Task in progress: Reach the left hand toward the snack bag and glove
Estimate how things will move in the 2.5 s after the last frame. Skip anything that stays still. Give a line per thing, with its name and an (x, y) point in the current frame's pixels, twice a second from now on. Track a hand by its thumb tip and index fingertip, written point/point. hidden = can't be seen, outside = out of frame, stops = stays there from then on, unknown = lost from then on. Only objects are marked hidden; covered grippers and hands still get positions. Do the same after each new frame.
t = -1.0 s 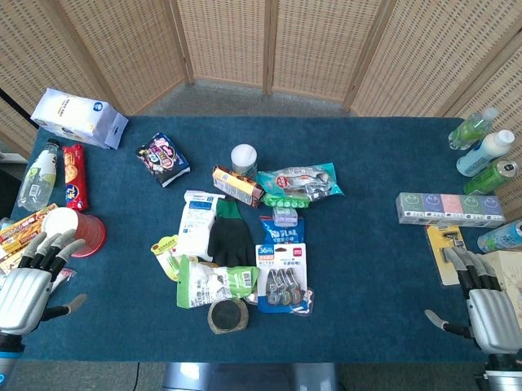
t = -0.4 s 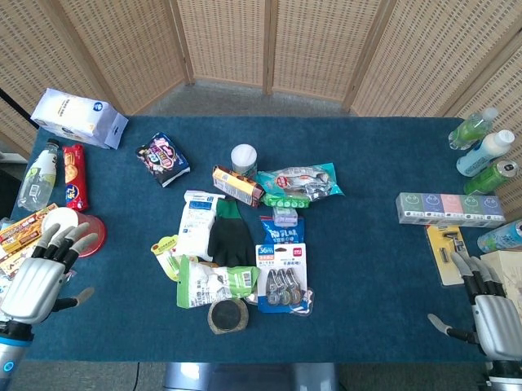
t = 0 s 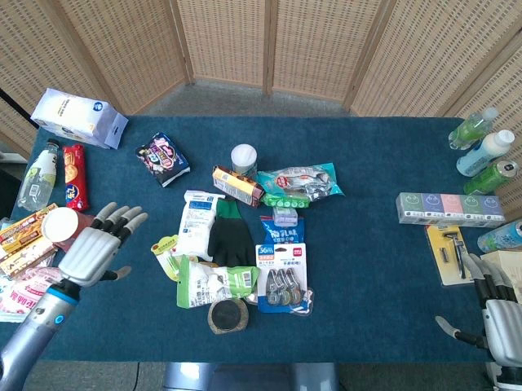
white snack bag with blue label: (197, 225) (197, 225) (197, 225) (198, 225) (201, 222) (188, 204)
small yellow-green packet: (171, 257) (171, 257) (171, 257) (174, 257) (188, 253) (188, 248)
left robot hand: (130, 269)/(147, 215) (171, 253)/(195, 209) (174, 262)/(204, 213) (181, 260)/(208, 217) (194, 249)/(211, 213) (175, 232)/(184, 207)
right robot hand: (436, 318)/(464, 254) (453, 322)/(487, 261) (455, 323)/(489, 263) (458, 327)/(495, 267) (461, 329)/(499, 269) (458, 327)/(493, 266)

